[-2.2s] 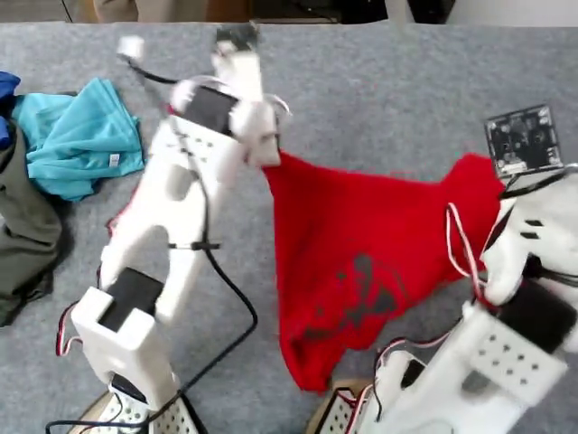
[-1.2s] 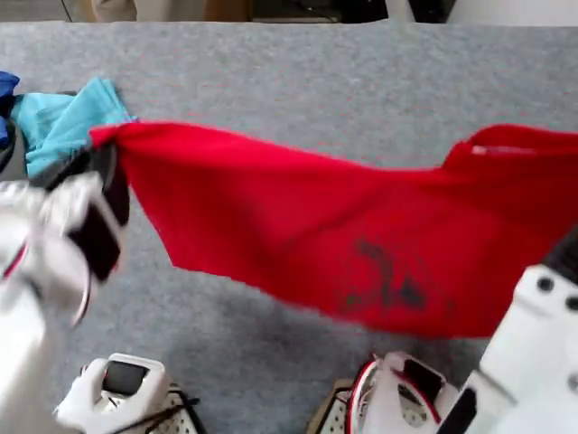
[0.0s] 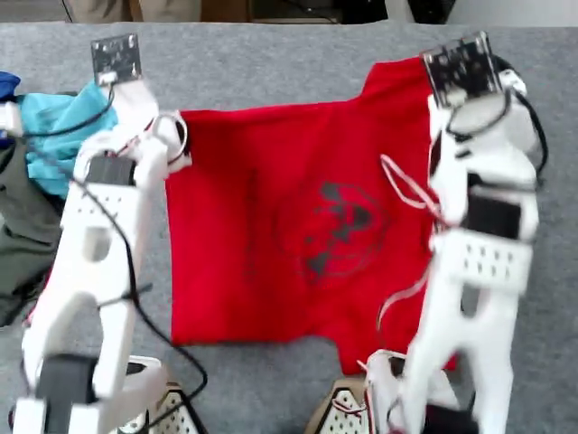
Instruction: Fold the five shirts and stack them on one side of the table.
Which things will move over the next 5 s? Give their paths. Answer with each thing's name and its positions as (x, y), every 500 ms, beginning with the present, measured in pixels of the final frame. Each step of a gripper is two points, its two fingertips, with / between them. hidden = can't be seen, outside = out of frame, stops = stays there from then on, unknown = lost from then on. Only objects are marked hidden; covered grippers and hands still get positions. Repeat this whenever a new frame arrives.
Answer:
red t-shirt: (330, 222) (318, 179) (312, 163) (317, 192) (320, 217) (320, 225) (319, 232) stops
left gripper: (178, 130)/(185, 129) (189, 89)/(196, 88) (165, 93)/(172, 90) (178, 135)/(186, 133) (189, 177)/(196, 176) (188, 219)/(195, 219) (186, 253)/(194, 253) (179, 252)/(186, 252) (172, 253)/(183, 254) (165, 254)/(190, 259) (150, 218)/(174, 218)
right gripper: (439, 139)/(446, 137) (424, 73)/(431, 71) (410, 44)/(417, 42) (426, 91)/(433, 87) (438, 140)/(444, 136) (432, 204)/(438, 199) (425, 261)/(431, 255) (412, 290)/(421, 282) (401, 315)/(414, 303) (398, 318)/(417, 301) (394, 290)/(413, 274)

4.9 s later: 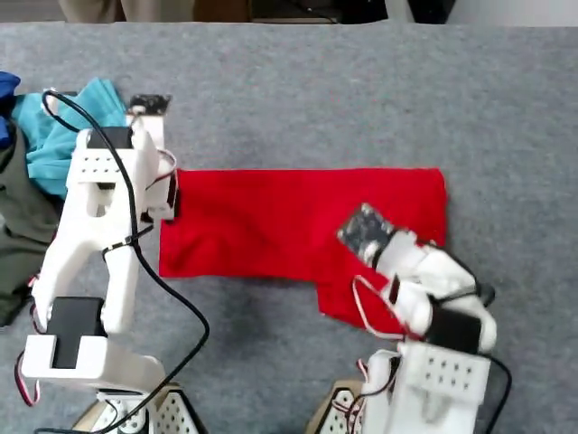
left gripper: (147, 219)/(172, 219) (160, 217)/(179, 215) (155, 210)/(169, 207) (149, 191)/(163, 187) (159, 191)/(173, 189) (158, 223)/(170, 223) (155, 247)/(167, 248) (154, 251)/(166, 252) stops
right gripper: (391, 302)/(411, 285) (403, 244)/(423, 231) (410, 205)/(428, 197) (411, 193)/(428, 185) (396, 237)/(414, 225) (382, 315)/(393, 290) (381, 337)/(389, 307) (381, 338)/(386, 316) (382, 332)/(385, 318) (383, 325)/(385, 317) (384, 281)/(386, 274)

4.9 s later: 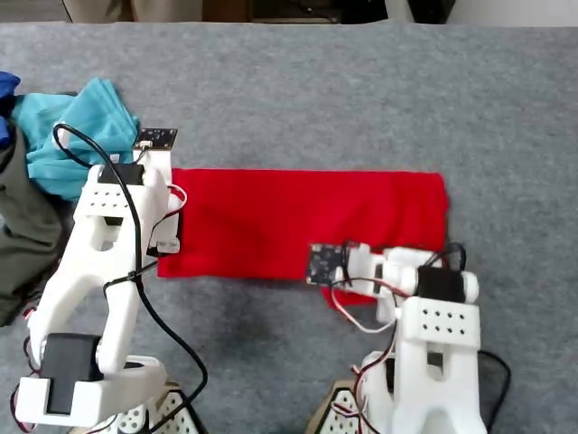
red t-shirt: (312, 230) (303, 221) (299, 216) (300, 219) (301, 221) (301, 221) (301, 221) (301, 221) (300, 221) (288, 221) (285, 221)
left gripper: (154, 253)/(166, 254) (154, 253)/(166, 254) (154, 253)/(166, 254) (154, 253)/(166, 254) (151, 247)/(176, 245) (149, 237)/(190, 230) (152, 227)/(192, 221) (141, 229)/(178, 226) (159, 226)/(178, 225) (157, 224)/(164, 223) (181, 216)/(188, 216)
right gripper: (385, 294)/(387, 287) (383, 230)/(384, 222) (377, 200)/(378, 192) (374, 221)/(378, 203) (391, 230)/(403, 211) (416, 230)/(437, 217) (422, 231)/(439, 222) (422, 231)/(439, 222) (424, 231)/(441, 222) (449, 228)/(466, 222) (489, 228)/(505, 227)

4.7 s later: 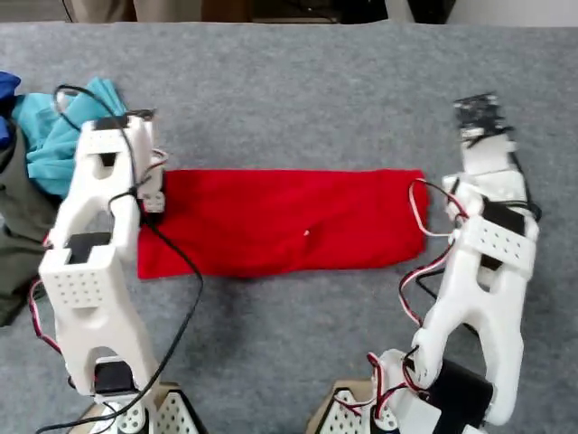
red t-shirt: (280, 222) (289, 221) (298, 221) (325, 219) (337, 218) stops
left gripper: (147, 223)/(154, 222) (203, 211)/(210, 211) (259, 198)/(266, 200) (326, 193)/(333, 196) (348, 191)/(355, 193) (348, 187)/(364, 191) (348, 183)/(372, 189) (246, 142)/(269, 145) (150, 136)/(171, 135) (144, 202)/(160, 199) (148, 206)/(164, 204)
right gripper: (464, 227)/(482, 222) (506, 228)/(521, 231) (547, 230)/(559, 239) (551, 231)/(562, 241) (551, 231)/(562, 241) (551, 231)/(562, 241) (551, 231)/(562, 241) (484, 204)/(500, 207) (399, 203)/(416, 190) (359, 184)/(373, 174) (358, 169)/(370, 161)

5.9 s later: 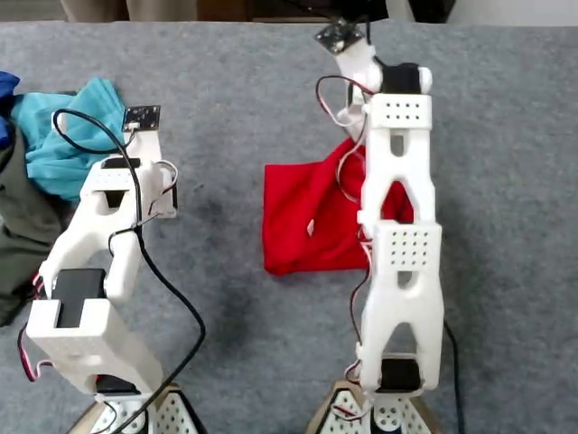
right gripper: (358, 142)/(365, 137) (361, 147)/(374, 140) (341, 199)/(351, 193) (351, 179)/(361, 173) (384, 170)/(393, 165) (387, 166)/(396, 161) (377, 177)/(385, 172) (388, 184)/(396, 180) (404, 177)/(413, 172) (389, 181)/(398, 176) (354, 194)/(363, 188)

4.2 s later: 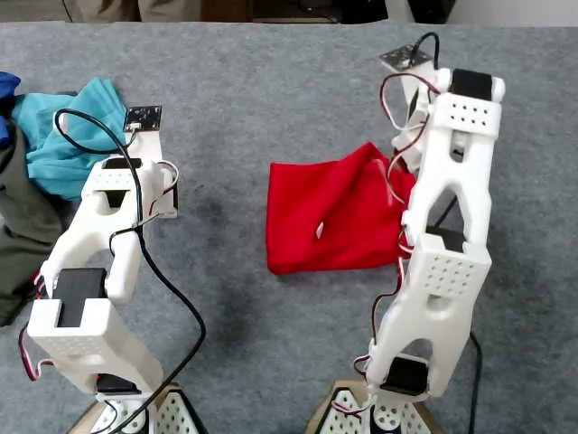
right gripper: (410, 173)/(419, 168) (375, 186)/(384, 181) (340, 200)/(350, 193) (336, 212)/(345, 206) (332, 190)/(341, 184) (336, 201)/(345, 195) (340, 204)/(349, 199) (344, 207)/(353, 203) (348, 211)/(357, 206) (358, 214)/(367, 209) (367, 224)/(376, 220)

